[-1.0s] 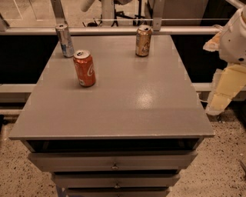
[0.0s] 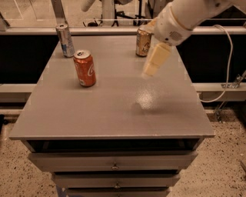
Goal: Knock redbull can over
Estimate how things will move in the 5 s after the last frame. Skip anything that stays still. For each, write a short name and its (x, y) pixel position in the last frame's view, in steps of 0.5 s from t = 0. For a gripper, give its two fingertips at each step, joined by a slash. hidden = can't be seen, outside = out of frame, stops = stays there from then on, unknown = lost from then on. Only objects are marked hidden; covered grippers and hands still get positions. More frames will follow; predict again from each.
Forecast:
robot gripper with yellow fingers: (145, 77)/(141, 29) (142, 76)/(141, 32) (141, 76)/(140, 33) (135, 69)/(136, 26) (125, 58)/(128, 16) (110, 53)/(113, 11) (91, 51)/(96, 13) (70, 52)/(79, 19) (58, 50)/(69, 25) (59, 42)/(65, 32) (65, 37)/(67, 32)

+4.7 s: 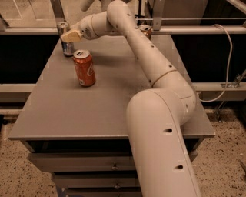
silver and blue Red Bull can: (66, 39) (70, 37) (76, 37) (88, 36) (105, 35) (122, 37) (135, 45) (142, 69) (142, 81) (139, 84) (137, 84)
robot gripper with yellow fingers: (62, 38)/(64, 33) (66, 36)/(68, 31) (73, 34)/(75, 30) (84, 35)/(86, 31) (101, 36)/(103, 30) (119, 39)/(119, 31) (131, 47)/(130, 37) (140, 70)/(136, 61) (138, 83)/(134, 74) (136, 86)/(132, 74) (137, 87)/(130, 65)

